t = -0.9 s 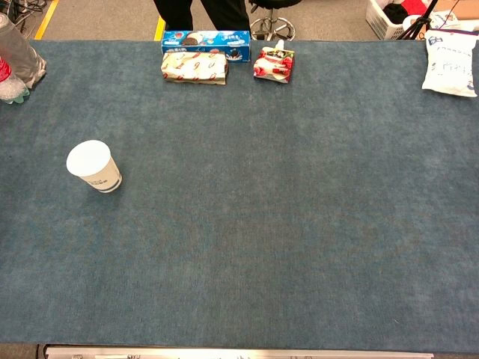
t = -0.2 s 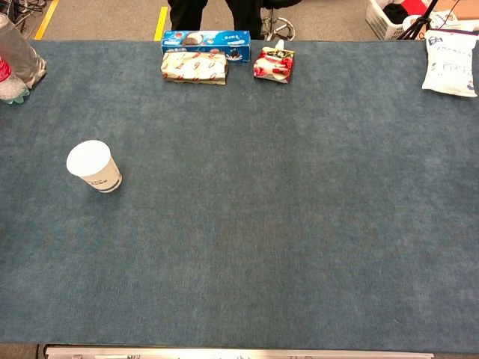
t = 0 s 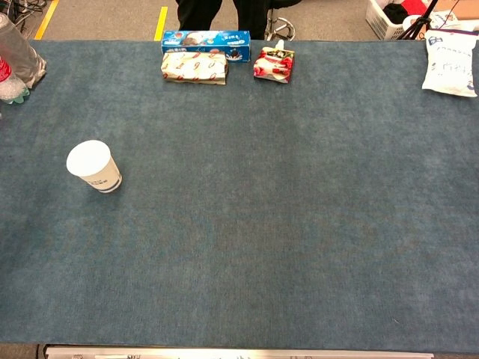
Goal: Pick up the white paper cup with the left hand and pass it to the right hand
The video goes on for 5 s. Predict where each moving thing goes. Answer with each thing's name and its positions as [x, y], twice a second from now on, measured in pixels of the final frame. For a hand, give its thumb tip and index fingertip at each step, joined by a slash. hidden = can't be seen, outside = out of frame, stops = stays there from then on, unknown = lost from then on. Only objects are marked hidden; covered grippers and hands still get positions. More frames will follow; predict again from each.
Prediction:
white paper cup: [94, 165] [94, 165] [94, 165] [94, 165] [94, 166] [92, 167] [91, 170] [92, 170] [96, 171] [109, 172] [135, 171]
left robot hand: outside [67, 202]/[85, 119] [103, 203]/[132, 129] [104, 199]/[131, 129] [105, 196]/[130, 131] [103, 190]/[122, 139] [104, 188]/[119, 145] [107, 186]/[117, 149] [111, 185]/[118, 152] [125, 185]/[130, 153] [153, 182]/[157, 149]

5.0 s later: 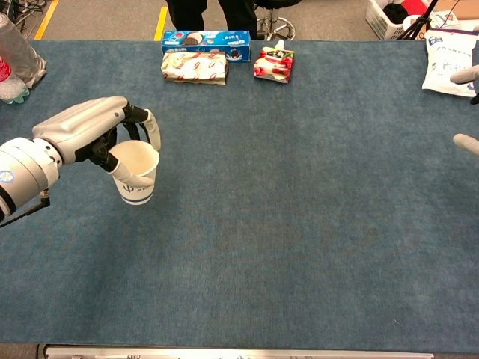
white paper cup: [135, 171] [176, 156] [214, 150] [247, 140] [270, 144] [281, 151] [294, 159] [298, 162] [299, 165] stops
left robot hand: [153, 182]/[157, 149] [196, 169]/[201, 132] [236, 165]/[242, 124] [270, 155]/[276, 111] [295, 159]/[301, 114] [304, 167]/[312, 121] [317, 178]/[325, 132] [320, 186]/[330, 139] [318, 189]/[329, 144] [319, 193]/[331, 147] [320, 193]/[337, 137]
right robot hand: [454, 138]/[451, 79] [385, 165]/[386, 76] [333, 180]/[337, 86] [297, 192]/[303, 102] [274, 197]/[282, 105] [262, 212]/[273, 127] [254, 210]/[263, 126] [251, 209]/[248, 146] [252, 212]/[260, 179] [253, 208]/[265, 185] [254, 203]/[266, 185]

